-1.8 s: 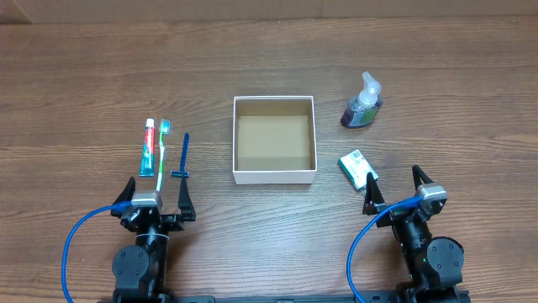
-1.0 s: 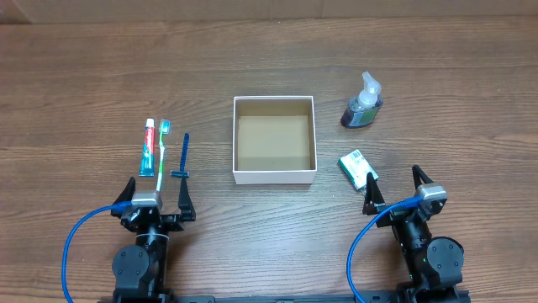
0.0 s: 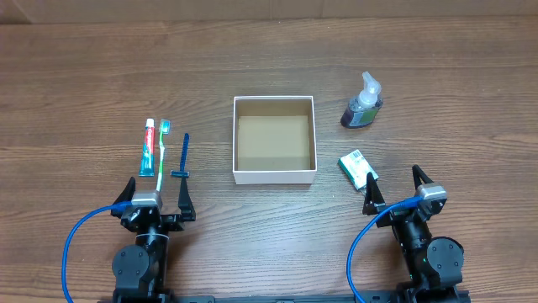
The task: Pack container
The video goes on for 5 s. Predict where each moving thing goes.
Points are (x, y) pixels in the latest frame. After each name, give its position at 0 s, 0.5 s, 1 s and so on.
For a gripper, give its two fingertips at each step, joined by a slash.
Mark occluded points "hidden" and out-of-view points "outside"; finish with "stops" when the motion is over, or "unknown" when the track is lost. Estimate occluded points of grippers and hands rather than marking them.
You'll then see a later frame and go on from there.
robot's right gripper: (371, 173)/(415, 167) (371, 173)/(415, 167) (371, 173)/(414, 167) (371, 173)/(415, 167) (371, 173)/(414, 167) (371, 173)/(415, 167) (371, 173)/(415, 167) (371, 173)/(415, 167) (368, 174)/(407, 168) (378, 171)/(419, 163) (376, 116)/(424, 116)

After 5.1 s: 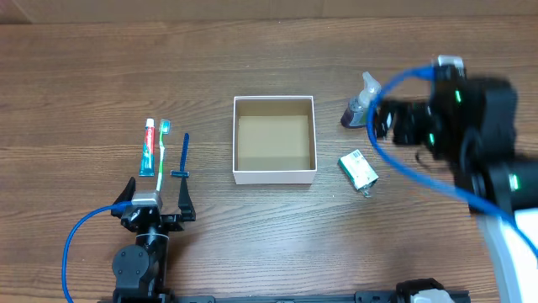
soap pump bottle: (362, 104) (362, 104) (362, 104) (362, 104) (362, 104) (362, 104) (363, 103) (365, 103) (372, 93) (342, 109) (304, 111)
robot's right gripper: (372, 98)/(420, 99) (362, 84)/(404, 82) (357, 85)/(392, 77) (358, 83)/(382, 77) (358, 83)/(378, 78) (355, 85)/(373, 80) (359, 84)/(370, 81) (362, 82)/(369, 80) (374, 69)/(383, 68) (340, 76)/(349, 73) (300, 75)/(309, 73)

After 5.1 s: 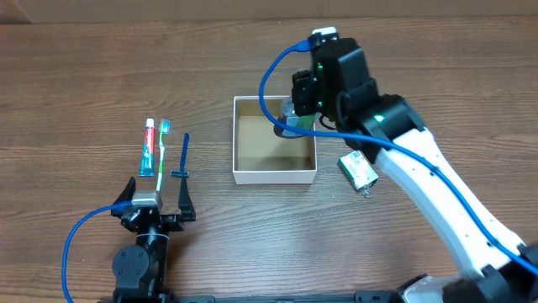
robot's right gripper: (295, 77)/(304, 75) (287, 79)/(296, 78) (289, 76)/(297, 74) (288, 81)/(296, 79) (279, 88)/(306, 81) (286, 80)/(321, 72) (361, 111)/(405, 107) (359, 147)/(397, 142) (349, 169)/(386, 163) (345, 165)/(381, 158) (343, 175)/(378, 167)

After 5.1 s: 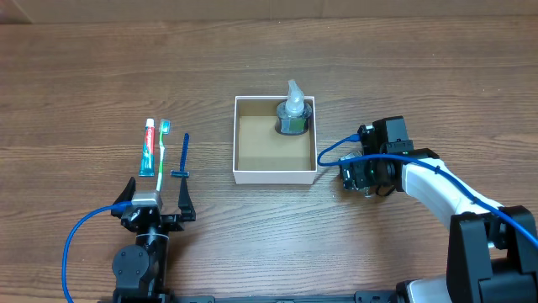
green and white soap packet: (358, 170) (362, 173) (358, 161) (349, 135) (293, 139) (288, 141) (294, 147) (296, 150) stops
robot's right gripper: (343, 175)/(377, 167) (353, 177)/(373, 172) (356, 163)/(375, 160) (340, 134)/(360, 133) (283, 143)/(302, 139) (279, 141)/(299, 139) (286, 147)/(306, 144) (276, 148)/(316, 143) (320, 131)/(367, 130) (412, 118)/(457, 137) (415, 118)/(460, 138)

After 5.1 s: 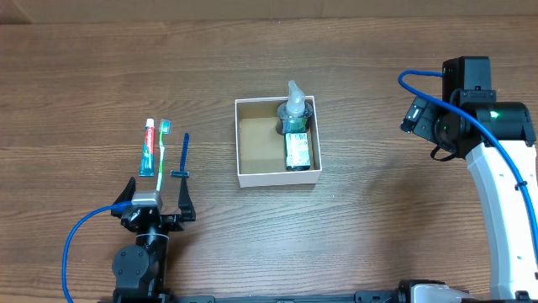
toothpaste tube: (148, 148) (148, 148) (148, 148) (148, 148) (148, 148) (148, 148) (148, 148) (148, 148) (147, 148) (146, 148) (170, 131)
robot's left gripper: (135, 178)/(182, 178) (170, 173)/(211, 187) (150, 155)/(198, 163) (128, 131)/(182, 135) (126, 144)/(170, 141) (106, 148)/(143, 138) (123, 151)/(150, 146) (126, 145)/(152, 142) (134, 139)/(155, 139) (144, 139)/(152, 139) (140, 128)/(144, 128)

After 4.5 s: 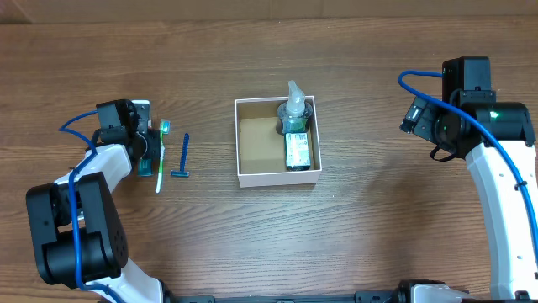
toothpaste tube: (146, 148) (170, 131) (193, 114) (243, 126) (258, 144) (261, 148) stops
robot's left gripper: (144, 139)/(152, 139) (140, 128)/(144, 128) (190, 102)/(194, 102) (265, 117)/(269, 117) (256, 122)/(275, 121) (193, 111)/(223, 108) (143, 146)/(173, 137) (147, 138)/(183, 129) (146, 135)/(182, 127) (157, 128)/(179, 124) (163, 126)/(173, 124)

